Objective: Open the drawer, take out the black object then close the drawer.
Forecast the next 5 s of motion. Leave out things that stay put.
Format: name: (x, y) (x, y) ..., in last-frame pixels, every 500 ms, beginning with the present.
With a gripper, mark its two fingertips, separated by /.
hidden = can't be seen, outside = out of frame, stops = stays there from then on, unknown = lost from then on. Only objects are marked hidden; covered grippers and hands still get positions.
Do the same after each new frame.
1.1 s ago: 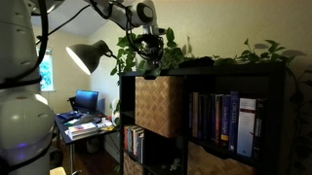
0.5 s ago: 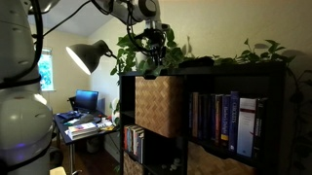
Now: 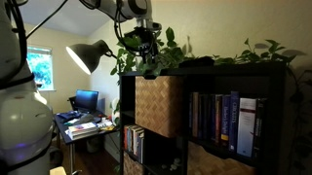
gripper: (154, 64)/(145, 64) (151, 79)/(147, 78) (149, 80)/(148, 80) (148, 80)/(147, 80) (146, 88)/(145, 88) (151, 92)/(146, 90) (151, 91)/(149, 90) (154, 92)/(153, 91) (156, 92)/(155, 91) stops

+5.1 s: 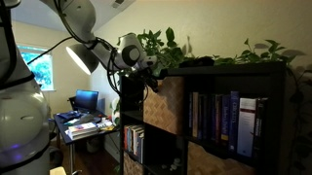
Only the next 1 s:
gripper: (157, 92)/(155, 91) (148, 90)/(144, 87) (141, 84)/(134, 82)

